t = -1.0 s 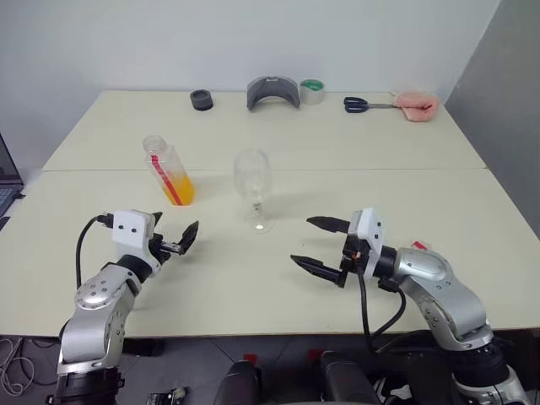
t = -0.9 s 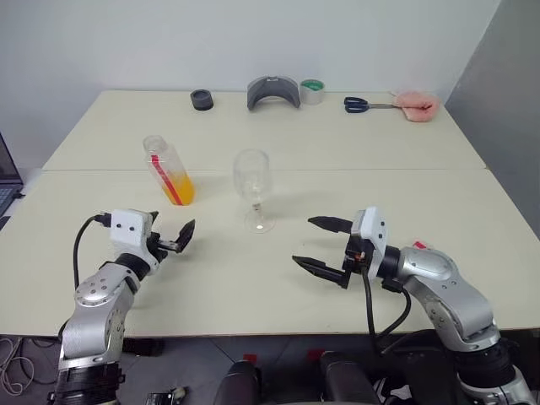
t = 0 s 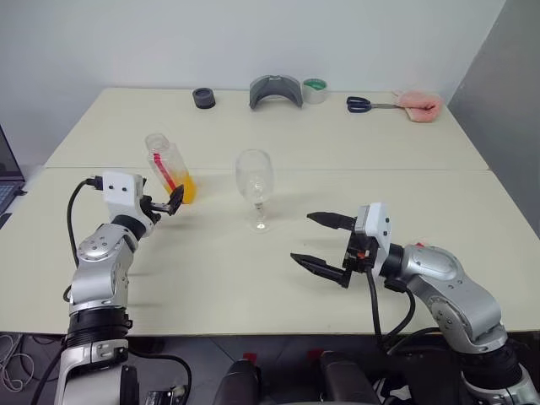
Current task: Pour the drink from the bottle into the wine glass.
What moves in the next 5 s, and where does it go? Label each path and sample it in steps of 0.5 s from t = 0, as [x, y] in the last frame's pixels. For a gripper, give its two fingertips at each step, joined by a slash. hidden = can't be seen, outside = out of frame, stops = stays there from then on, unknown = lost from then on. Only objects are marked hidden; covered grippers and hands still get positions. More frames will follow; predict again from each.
clear plastic bottle with red stripe: [171, 169] [172, 168] [173, 167] [191, 152] [211, 134] [221, 123] [221, 115] [219, 110] [218, 107] [218, 104] [215, 100]
left gripper: [183, 184]/[146, 178] [184, 174]/[149, 169] [185, 165]/[153, 160] [204, 150]/[173, 145] [223, 125]/[198, 133] [229, 105]/[213, 131] [229, 100]/[215, 125] [227, 94]/[216, 121] [227, 93]/[217, 120] [228, 91]/[218, 118] [226, 85]/[218, 114]
right gripper: [306, 215]/[290, 253] [306, 212]/[289, 250] [306, 209]/[288, 247] [313, 196]/[292, 233] [315, 182]/[291, 217] [314, 175]/[288, 210] [324, 172]/[300, 208] [328, 168]/[305, 205] [325, 178]/[304, 216] [324, 183]/[302, 221] [322, 184]/[300, 219]

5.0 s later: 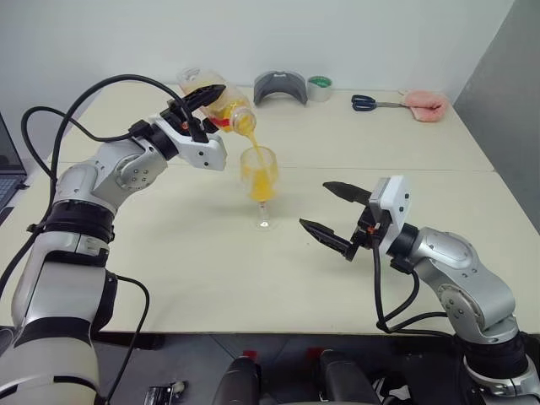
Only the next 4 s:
clear plastic bottle with red stripe: [215, 100] [215, 95] [213, 91] [205, 96] [193, 106] [182, 116] [170, 152] [165, 170] [161, 183]
left gripper: [226, 85]/[218, 114] [227, 82]/[219, 111] [225, 78]/[218, 107] [218, 86]/[206, 107] [208, 99]/[187, 109] [198, 113]/[168, 111] [187, 154]/[154, 149] [186, 176]/[150, 170] [183, 202]/[145, 196]
right gripper: [322, 184]/[300, 219] [322, 184]/[299, 219] [320, 186]/[297, 222] [316, 188]/[295, 225] [312, 191]/[292, 230] [308, 194]/[289, 235] [303, 200]/[286, 243] [302, 205]/[286, 246] [308, 212]/[290, 248]

